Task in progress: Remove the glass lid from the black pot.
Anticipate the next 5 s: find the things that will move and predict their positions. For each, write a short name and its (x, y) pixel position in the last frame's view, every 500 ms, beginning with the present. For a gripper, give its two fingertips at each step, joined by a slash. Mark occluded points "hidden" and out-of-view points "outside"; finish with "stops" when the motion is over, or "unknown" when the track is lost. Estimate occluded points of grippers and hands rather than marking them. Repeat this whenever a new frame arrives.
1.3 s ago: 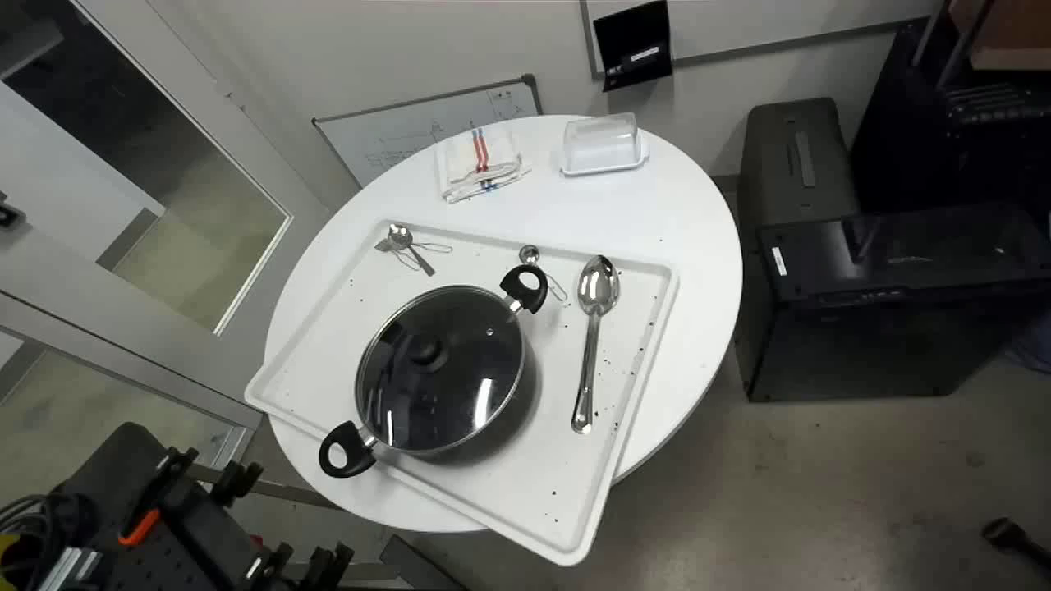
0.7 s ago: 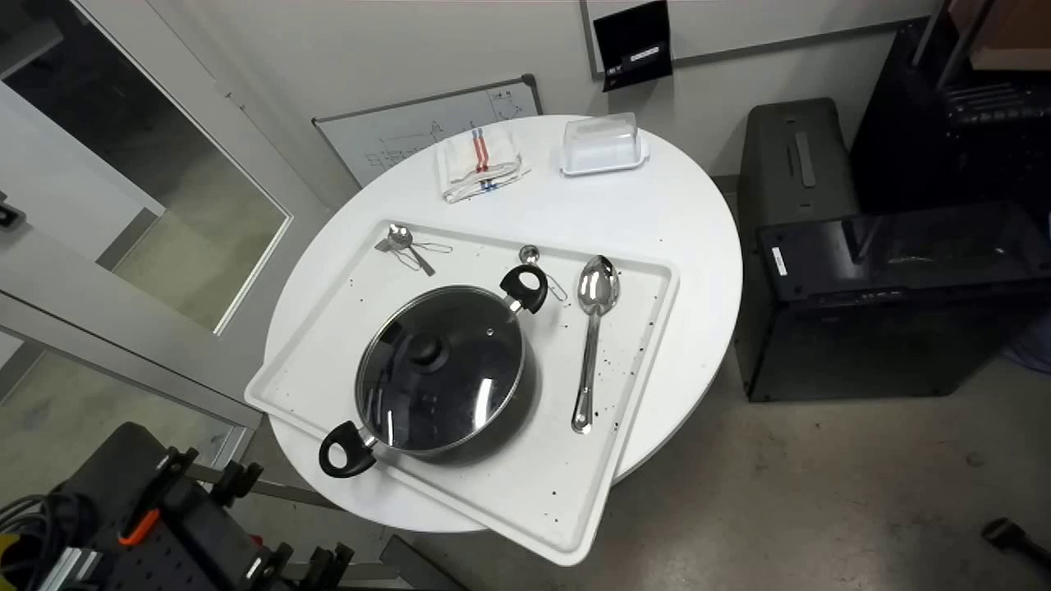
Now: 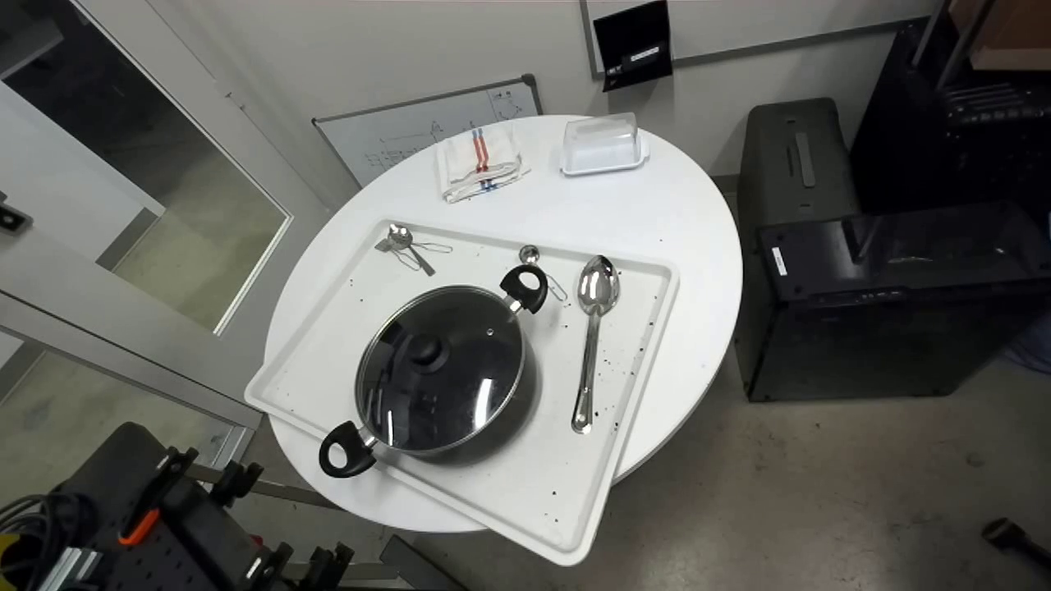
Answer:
glass lid with black knob: (440, 369) (440, 369) (440, 369) (440, 369) (440, 369) (440, 369) (440, 369) (440, 369) (440, 369) (440, 366) (425, 347)
gripper: (28, 225)/outside (111, 243)/(82, 234) (219, 271)/(186, 254) (311, 319)/(276, 294) (377, 355)/(340, 325) (411, 370)/(374, 338) (430, 366)/(392, 336) (442, 364)/(404, 336) (444, 360)/(416, 340) (443, 355)/(423, 340) (437, 348)/(416, 333)

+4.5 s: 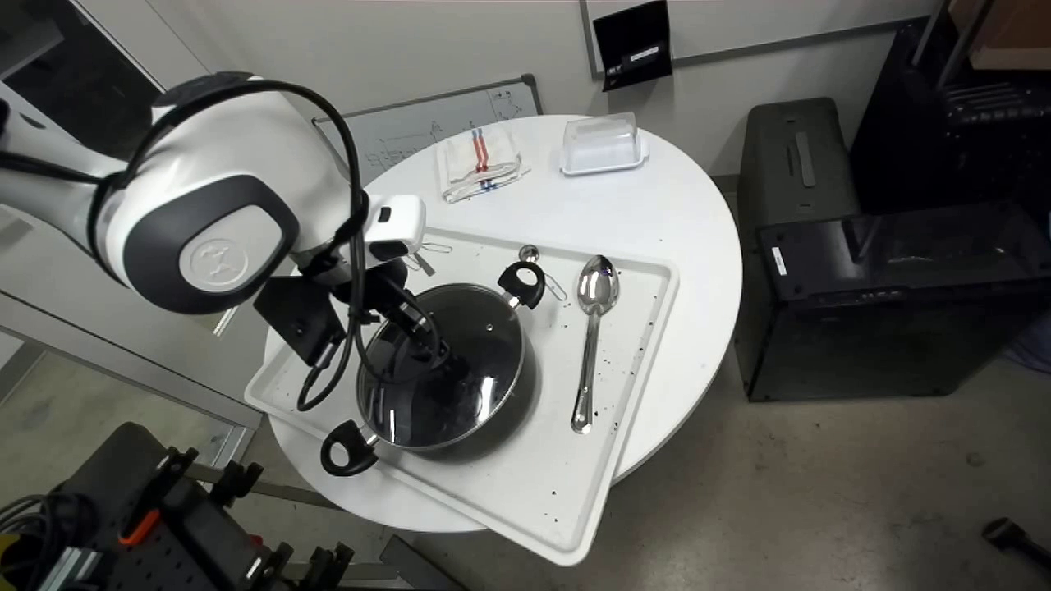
glass lid with black knob: (440, 366) (423, 346) (406, 325) (384, 302) (354, 277) (331, 270) (340, 286) (356, 308) (372, 329) stops
gripper: (443, 355)/(423, 340) (436, 346)/(414, 331) (410, 314)/(386, 301) (388, 288)/(363, 280) (356, 257)/(332, 256) (328, 248)/(305, 250) (334, 264)/(313, 267) (357, 288)/(337, 291) (373, 312)/(353, 315) (375, 315)/(355, 318) (387, 316)/(356, 321)

